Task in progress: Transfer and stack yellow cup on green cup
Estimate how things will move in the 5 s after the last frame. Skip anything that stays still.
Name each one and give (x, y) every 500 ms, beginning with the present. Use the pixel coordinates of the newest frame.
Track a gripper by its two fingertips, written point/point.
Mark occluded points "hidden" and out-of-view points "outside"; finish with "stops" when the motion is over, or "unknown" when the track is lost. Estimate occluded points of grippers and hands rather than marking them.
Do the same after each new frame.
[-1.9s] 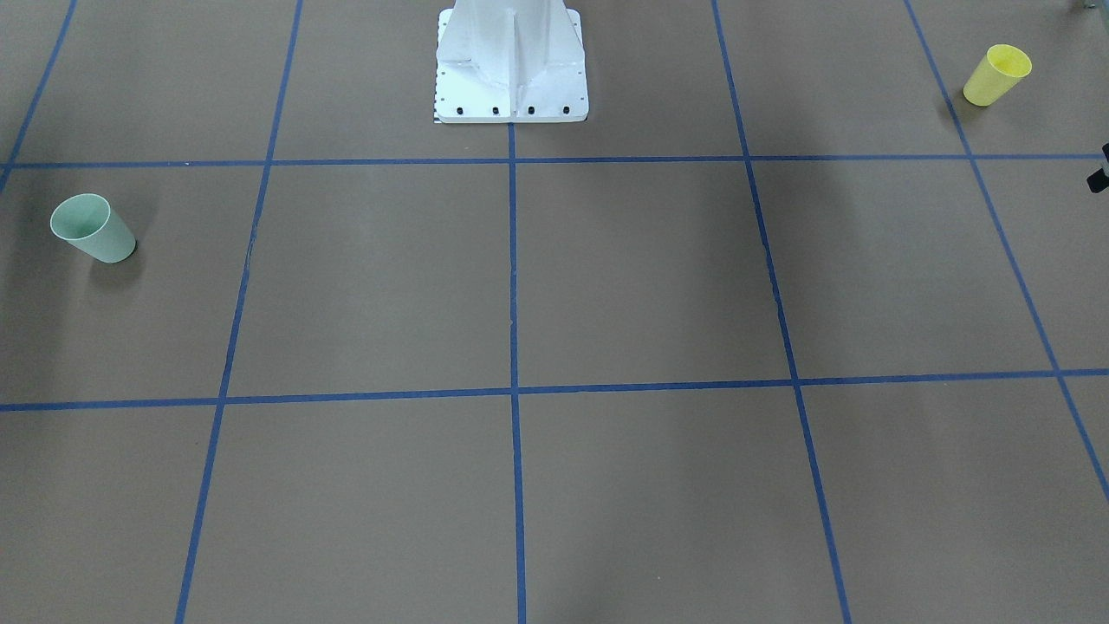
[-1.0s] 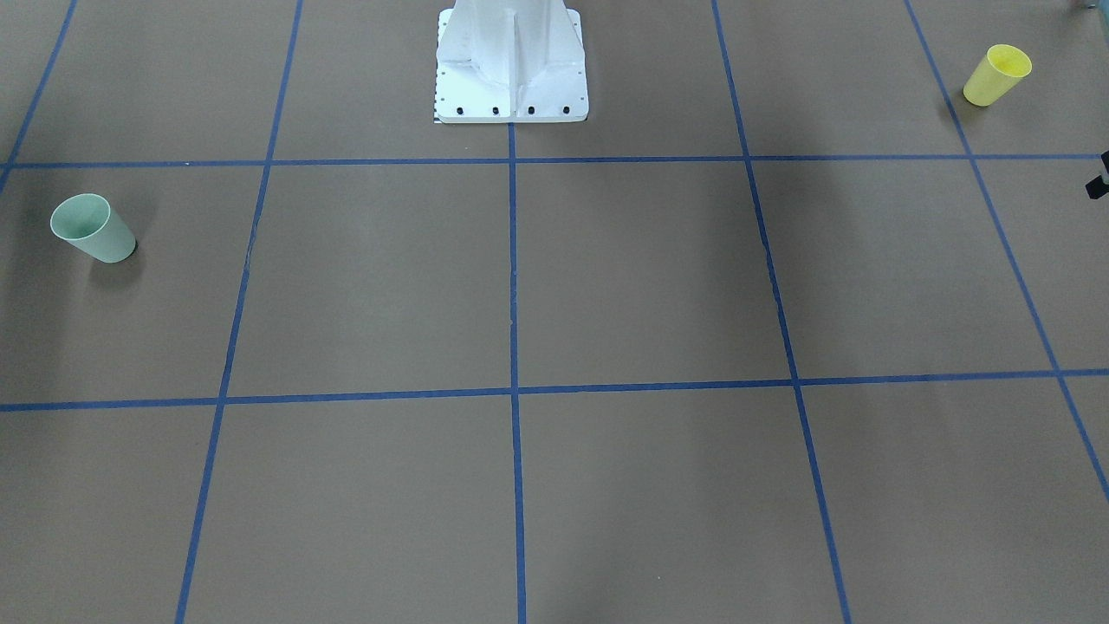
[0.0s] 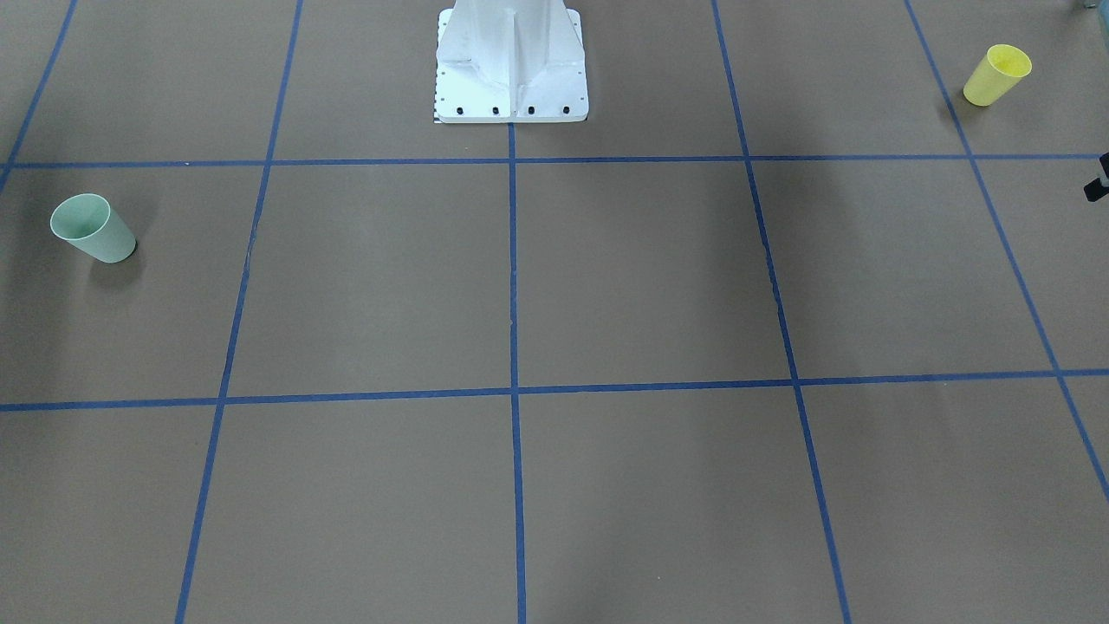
robot's left gripper: outside/(1088, 197) outside/(1087, 196) outside/(1086, 197) (1084, 216)/(1032, 228) (1060, 230)/(1017, 265) (1081, 213)/(1054, 261) (1037, 171)/(1028, 225) (997, 113)/(1014, 163) (971, 79)/(1000, 120) (965, 78)/(994, 115) (967, 72)/(998, 108)

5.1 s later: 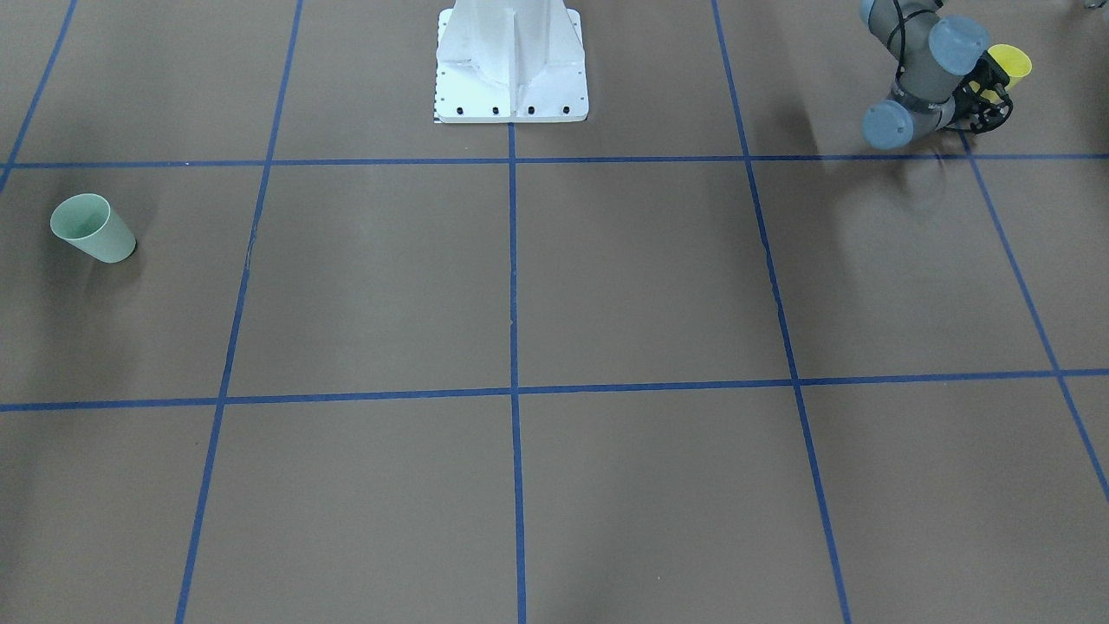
yellow cup: (996, 75) (996, 74) (998, 73) (1020, 77) (1043, 82) (1035, 110) (956, 196) (876, 282) (753, 324) (628, 347) (547, 312)
robot's left gripper: (968, 71)/(998, 107) (970, 69)/(1000, 104) (973, 66)/(999, 97) (982, 53)/(1002, 81) (1018, 48)/(1030, 81) (1039, 106)/(1038, 142) (1005, 205)/(990, 242) (893, 284)/(861, 313) (762, 348)/(717, 357) (644, 363)/(594, 354) (568, 336)/(523, 311)
robot's right gripper: outside outside outside outside outside outside outside outside (42, 304)/outside (145, 314)/(76, 342) (316, 298)/(249, 328)

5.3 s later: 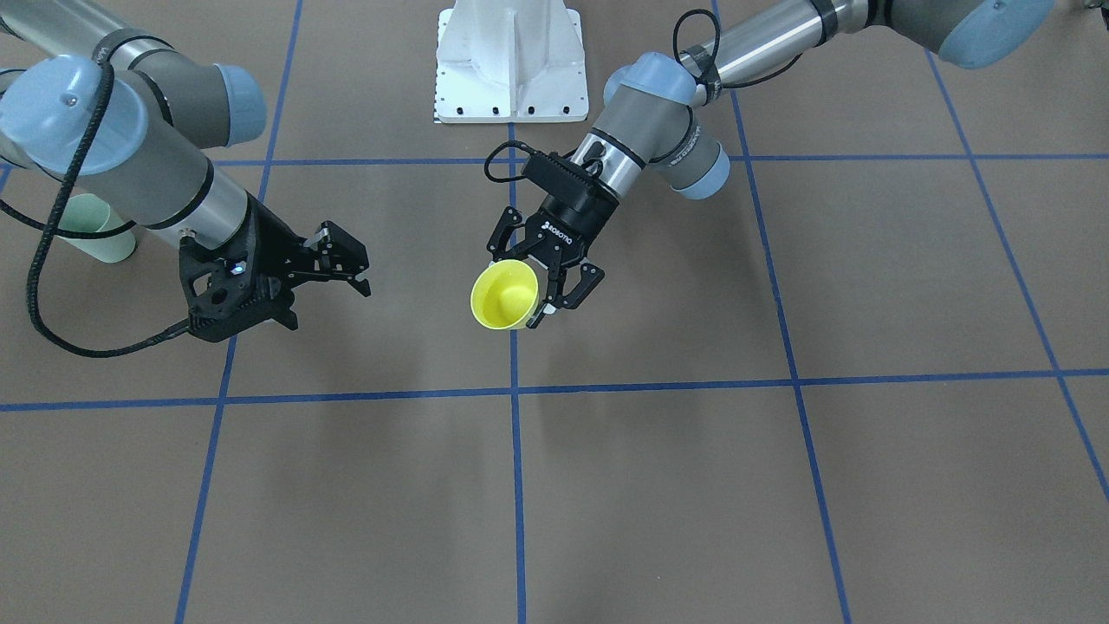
yellow cup: (506, 295) (498, 288) (491, 282) (485, 276) (482, 270) (478, 263) (476, 260) (476, 259) (475, 259) (471, 258) (462, 257)
robot's left gripper: (530, 325)/(491, 295) (512, 321)/(479, 288) (503, 309)/(475, 275) (499, 304)/(473, 270) (495, 298)/(469, 263) (491, 293)/(465, 258) (489, 292)/(463, 257) (488, 291)/(462, 256) stops
robot's right gripper: (364, 294)/(297, 325) (416, 293)/(348, 323) (437, 282)/(371, 313) (453, 275)/(387, 304) (459, 274)/(394, 301) (468, 276)/(403, 301) (469, 270)/(411, 292) (472, 263)/(417, 284) (466, 265)/(432, 278) (465, 265)/(436, 276) (455, 265)/(451, 267)

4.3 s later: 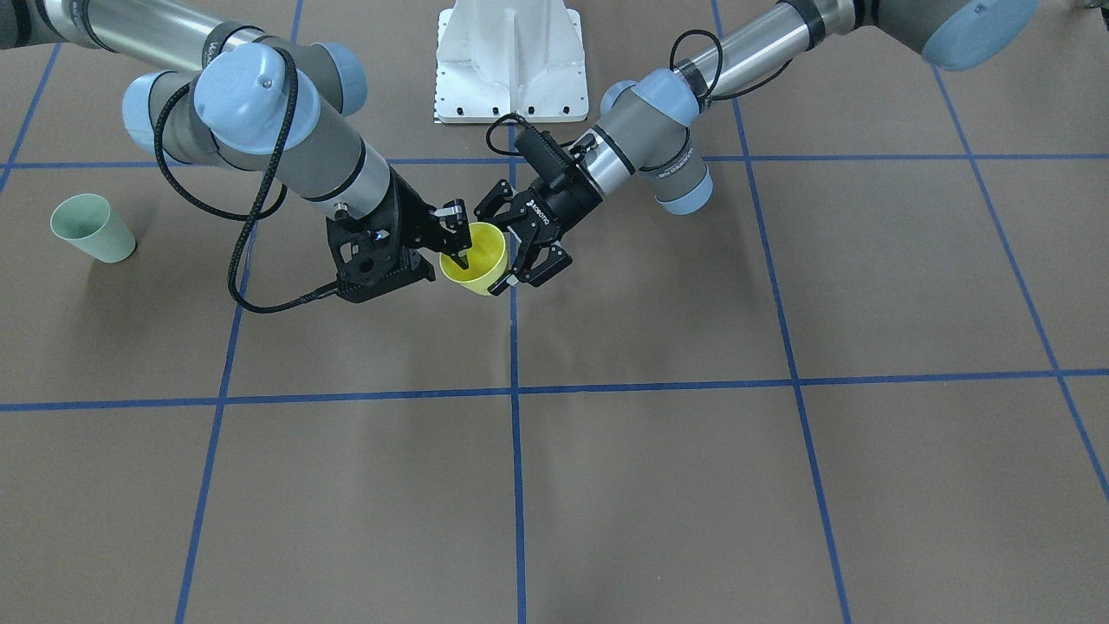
yellow cup: (475, 258) (466, 258) (457, 257) (408, 252) (227, 232) (50, 213) (44, 202) (46, 198) (54, 199) (65, 206) (77, 213)
robot's left gripper: (489, 289)/(464, 254) (487, 287)/(462, 253) (491, 284)/(457, 236) (503, 292)/(465, 245) (538, 313)/(488, 272) (549, 323)/(497, 285) (550, 324)/(497, 286) (550, 324)/(497, 286) (550, 324)/(498, 287) (551, 324)/(498, 287) (559, 334)/(506, 299)
robot's right gripper: (465, 265)/(433, 277) (458, 266)/(447, 270) (448, 268)/(445, 270) (344, 271)/(341, 272) (145, 256)/(142, 256) (16, 216)/(13, 216) outside (14, 210)/(11, 210) (22, 204)/(19, 204) (26, 201)/(20, 201) (50, 203)/outside

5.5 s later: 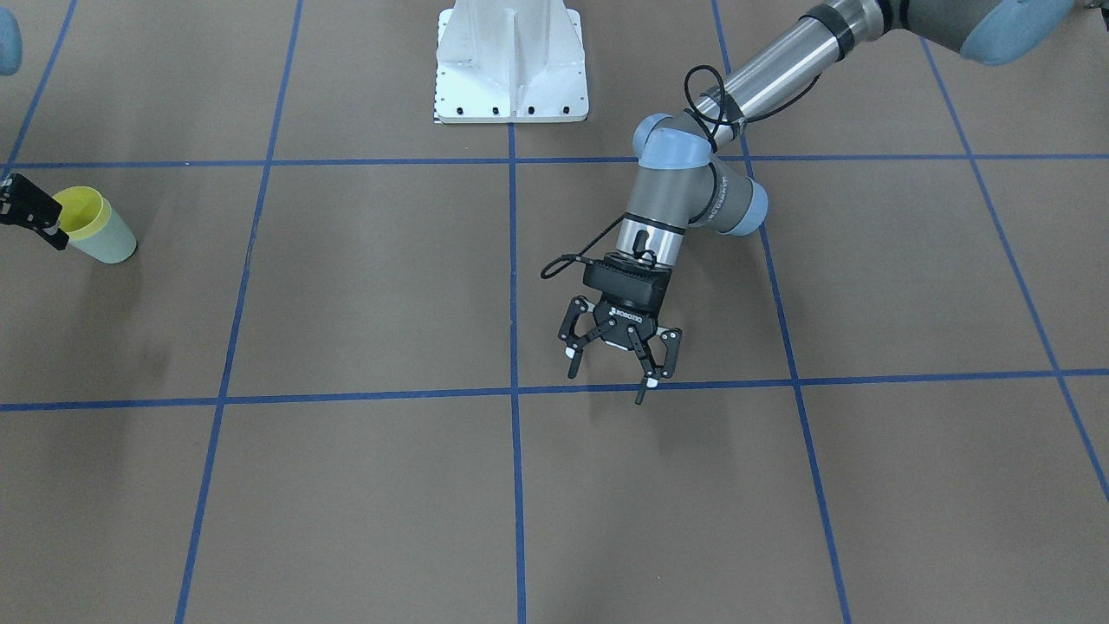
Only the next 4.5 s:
robot's left gripper: (635, 400)/(574, 376) (837, 453)/(768, 438) (985, 404)/(909, 393) (1054, 315)/(979, 298) (1080, 271)/(1013, 256) (1101, 264)/(1034, 247) stops
robot's right gripper: (63, 246)/outside (60, 285)/outside (39, 297)/outside outside outside outside outside outside stops

